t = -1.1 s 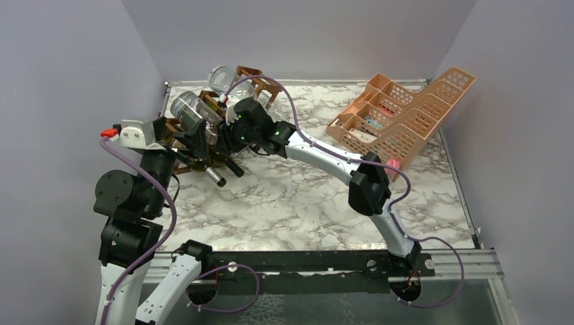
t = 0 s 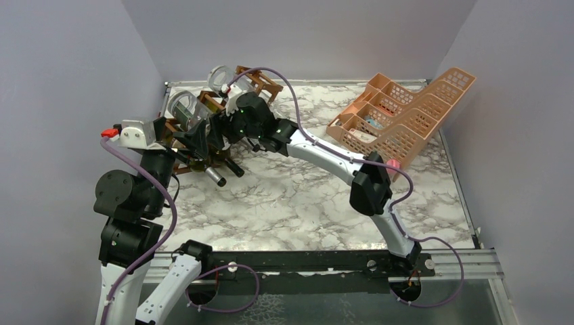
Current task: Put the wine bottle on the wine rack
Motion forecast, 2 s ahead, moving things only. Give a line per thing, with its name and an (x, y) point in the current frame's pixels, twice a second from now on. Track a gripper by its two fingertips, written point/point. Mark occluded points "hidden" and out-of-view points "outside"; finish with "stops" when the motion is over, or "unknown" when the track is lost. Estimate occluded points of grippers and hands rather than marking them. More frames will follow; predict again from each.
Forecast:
robot's left gripper: (165, 116)/(203, 118) (174, 123)/(208, 121) (205, 137)/(235, 144) (156, 125)/(196, 132) unknown
robot's right gripper: (206, 140)/(222, 129) (224, 142)/(245, 128) (295, 157)/(322, 150) (358, 144)/(389, 143) unknown

